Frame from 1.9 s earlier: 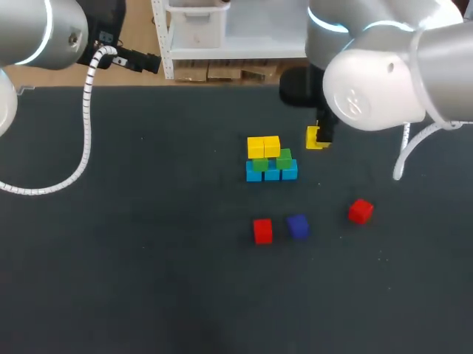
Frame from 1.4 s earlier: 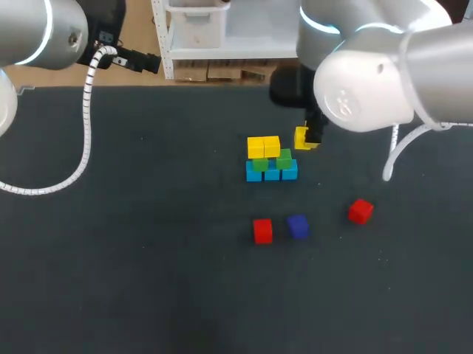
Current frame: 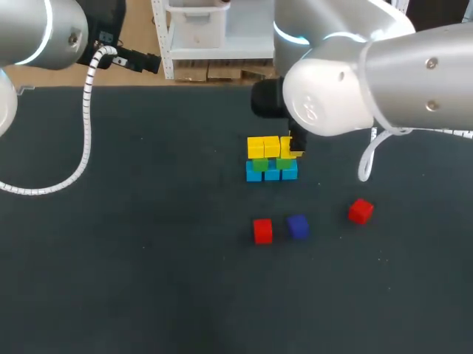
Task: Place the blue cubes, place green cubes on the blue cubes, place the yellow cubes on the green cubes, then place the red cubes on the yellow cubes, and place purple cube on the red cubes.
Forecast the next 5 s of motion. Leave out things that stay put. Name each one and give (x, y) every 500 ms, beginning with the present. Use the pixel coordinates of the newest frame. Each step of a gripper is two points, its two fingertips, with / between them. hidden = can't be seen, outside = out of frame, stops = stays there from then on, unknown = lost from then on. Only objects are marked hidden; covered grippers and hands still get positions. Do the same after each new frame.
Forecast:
red cube: (361, 212) (361, 212) (361, 212) (361, 212) (361, 212) (361, 212) (361, 212) (361, 212) (361, 211) (361, 211) (359, 201)
robot's right gripper: (296, 154)/(295, 143) (295, 155)/(294, 143) (296, 163)/(294, 134) (293, 157)/(292, 132) (292, 155)/(292, 131) (293, 156)/(293, 122) (322, 147)/(330, 113) (346, 179)/(360, 146) (356, 215)/(372, 185) (355, 222)/(371, 196) (358, 210)/(363, 200)

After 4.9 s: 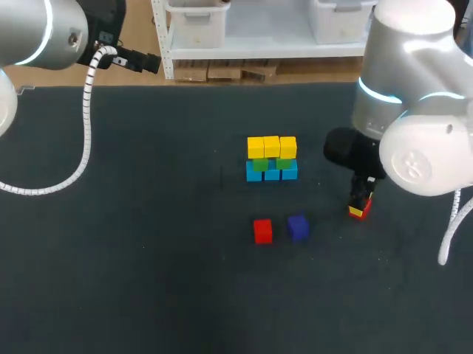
red cube: (360, 208) (356, 173) (330, 142) (308, 137) (293, 133) (287, 134) (283, 136) stops
robot's right gripper: (357, 213)/(363, 202) (354, 178)/(358, 166) (329, 150)/(329, 135) (310, 145)/(306, 131) (295, 139)/(292, 126) (286, 142)/(283, 129) (283, 143)/(280, 130) (282, 142)/(279, 130) (281, 142)/(279, 130) (281, 141)/(278, 129) (283, 147)/(278, 122)

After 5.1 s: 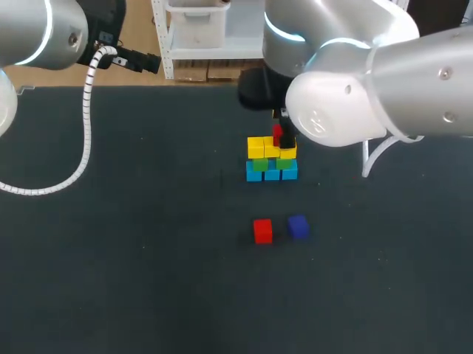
robot's left gripper: (114, 49)/(155, 65) (114, 49)/(155, 65) (114, 49)/(155, 65) (114, 49)/(155, 65) (114, 49)/(155, 65) (114, 49)/(155, 65) (114, 49)/(155, 65) (141, 71)/(179, 97) (188, 135)/(216, 171) (225, 169)/(236, 210) (246, 182)/(246, 221)
robot's right gripper: (284, 148)/(279, 118) (297, 123)/(299, 85) (337, 90)/(355, 53) (373, 82)/(399, 50) (396, 73)/(427, 43) stops

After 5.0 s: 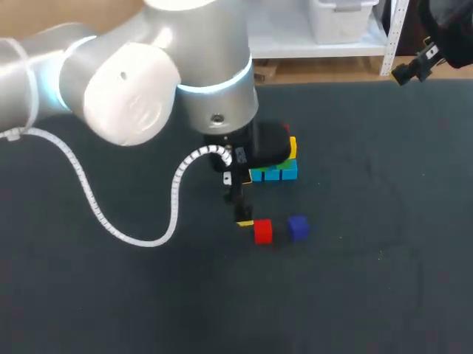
red cube: (262, 232) (262, 232) (262, 232) (262, 232) (263, 232) (253, 209) (236, 169) (246, 148) (254, 137) (260, 131) (263, 132)
robot's left gripper: (246, 182)/(246, 221) (257, 189)/(258, 225) (258, 195)/(260, 233) (259, 205)/(260, 239) (261, 219)/(261, 232) (250, 197)/(250, 210) (233, 157)/(234, 170) (244, 135)/(244, 148) (250, 119)/(250, 131) (259, 119)/(259, 130) (260, 121)/(261, 132)

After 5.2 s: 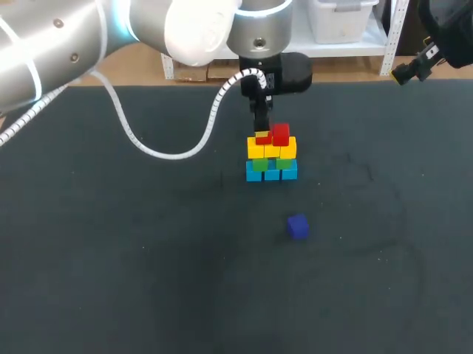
robot's left gripper: (261, 123)/(261, 133) (260, 123)/(261, 134) (261, 124)/(262, 135) (261, 120)/(263, 140) (257, 113)/(261, 145) (258, 125)/(260, 135) (259, 122)/(260, 136) (256, 104)/(262, 139) (259, 125)/(269, 162) (284, 165)/(293, 208) (285, 184)/(296, 226)

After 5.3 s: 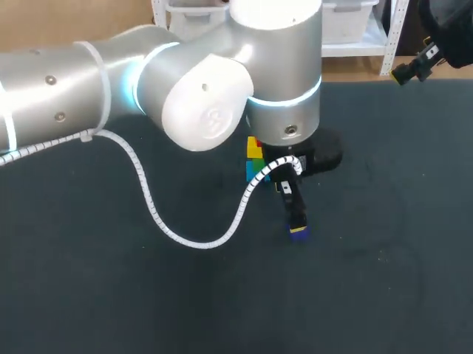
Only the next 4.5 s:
purple cube: (298, 226) (298, 226) (298, 226) (300, 225) (297, 220) (279, 172) (268, 123) (274, 120) (272, 118) (271, 116)
robot's left gripper: (282, 189)/(295, 227) (292, 198)/(303, 234) (294, 204)/(303, 234) (296, 216)/(300, 231) (294, 210)/(295, 223) (285, 163)/(284, 177) (272, 111)/(270, 125) (276, 110)/(274, 122) (274, 108)/(273, 120) (271, 105)/(271, 116)

